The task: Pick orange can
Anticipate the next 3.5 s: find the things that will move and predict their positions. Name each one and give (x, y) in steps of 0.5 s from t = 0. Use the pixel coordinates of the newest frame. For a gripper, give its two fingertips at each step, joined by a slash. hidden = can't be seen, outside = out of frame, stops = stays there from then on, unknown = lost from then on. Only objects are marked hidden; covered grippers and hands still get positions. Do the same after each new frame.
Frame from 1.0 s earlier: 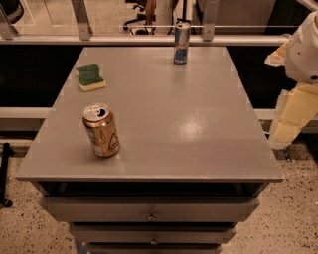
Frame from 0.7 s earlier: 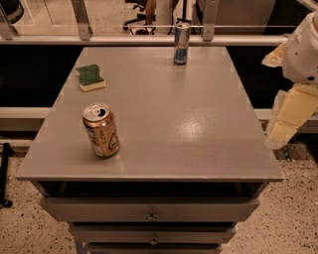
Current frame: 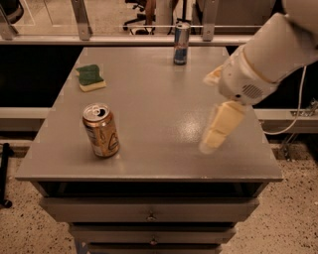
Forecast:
orange can: (101, 130) (101, 130) (101, 130) (101, 130) (101, 130) (101, 130) (100, 128) (116, 109)
robot gripper: (205, 149)/(205, 80) (167, 150)/(170, 86) (140, 152)/(146, 91) (118, 156)/(128, 97) (103, 159)/(116, 102) (92, 151)/(105, 110) (86, 139)/(94, 118) (103, 117)/(111, 98)

